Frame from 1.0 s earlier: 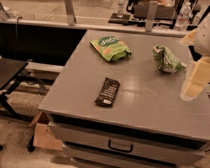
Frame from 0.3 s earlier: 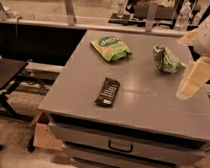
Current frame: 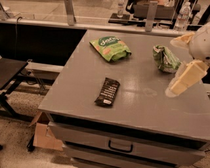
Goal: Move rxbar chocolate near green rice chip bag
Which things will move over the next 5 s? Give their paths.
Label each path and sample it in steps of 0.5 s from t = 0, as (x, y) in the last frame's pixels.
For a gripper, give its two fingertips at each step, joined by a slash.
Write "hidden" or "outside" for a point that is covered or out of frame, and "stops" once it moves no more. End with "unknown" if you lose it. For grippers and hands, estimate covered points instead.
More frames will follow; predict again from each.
black rxbar chocolate bar: (108, 92) (108, 92) (108, 92) (108, 92) (108, 92) (108, 92) (108, 92) (108, 91) (107, 90) (107, 87) (109, 78)
robot gripper: (168, 94)/(171, 42) (153, 95)/(159, 47) (148, 100)/(156, 56) (141, 101)/(152, 59) (130, 104)/(145, 64) (118, 107)/(136, 69) (110, 111)/(128, 72) (106, 108)/(122, 74) (103, 101)/(114, 78) (103, 95)/(112, 77) (105, 85)/(115, 68)

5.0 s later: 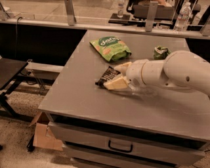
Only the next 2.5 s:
black rxbar chocolate bar: (109, 78) (114, 66) (119, 59) (125, 59) (132, 61) (132, 61)
robot gripper: (105, 85)/(115, 68) (109, 73)/(120, 57) (114, 66)/(126, 52) (117, 64)/(133, 48) (119, 62)/(144, 41) (123, 57)/(158, 30)

